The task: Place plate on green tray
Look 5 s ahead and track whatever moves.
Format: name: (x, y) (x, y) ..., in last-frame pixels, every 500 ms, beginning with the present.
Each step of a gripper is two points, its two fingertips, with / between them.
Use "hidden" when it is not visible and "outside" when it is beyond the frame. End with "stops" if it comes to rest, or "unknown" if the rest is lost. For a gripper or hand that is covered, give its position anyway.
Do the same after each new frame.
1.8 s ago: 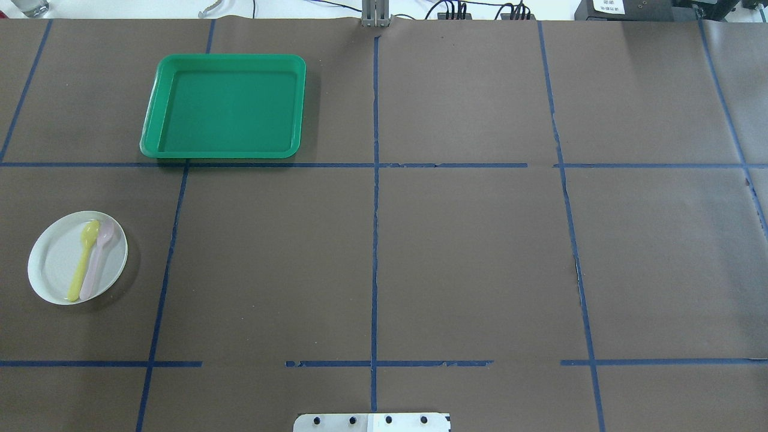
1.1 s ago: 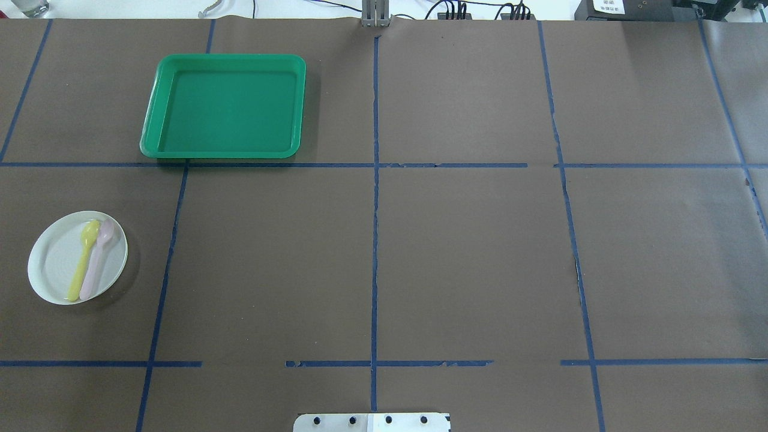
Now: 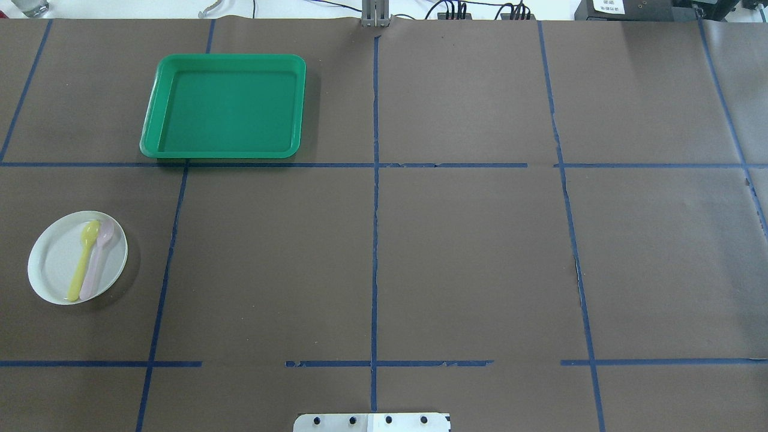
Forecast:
white plate with two spoons: (78, 258) (78, 258) (78, 258) (78, 258) (78, 258) (78, 258) (79, 257) (80, 259) (81, 262) (80, 262) (66, 219)
robot's left gripper: outside outside outside (15, 231)/(55, 230) (34, 233)/(76, 237) (37, 235)/(67, 238) (32, 243)/(63, 246) (28, 250)/(53, 253) (39, 256)/(45, 257) (35, 261)/(37, 261) (1, 231)/(3, 230)

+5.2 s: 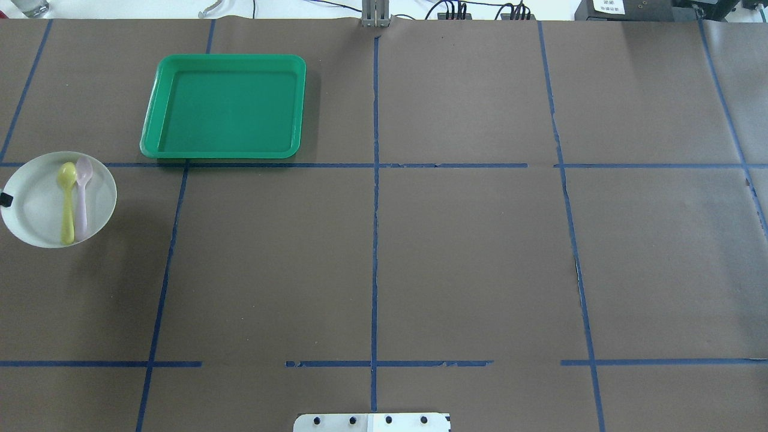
white plate with two spoons: (59, 199) (113, 132) (155, 92) (188, 99) (220, 105) stops
robot's left gripper: (8, 205)/(9, 205) (66, 137)/(67, 136) (110, 94)/(111, 94) (168, 100)/(169, 100) (193, 113)/(194, 112) (177, 108)/(178, 108) (160, 106)/(176, 100) (34, 103)/(69, 94) outside outside outside

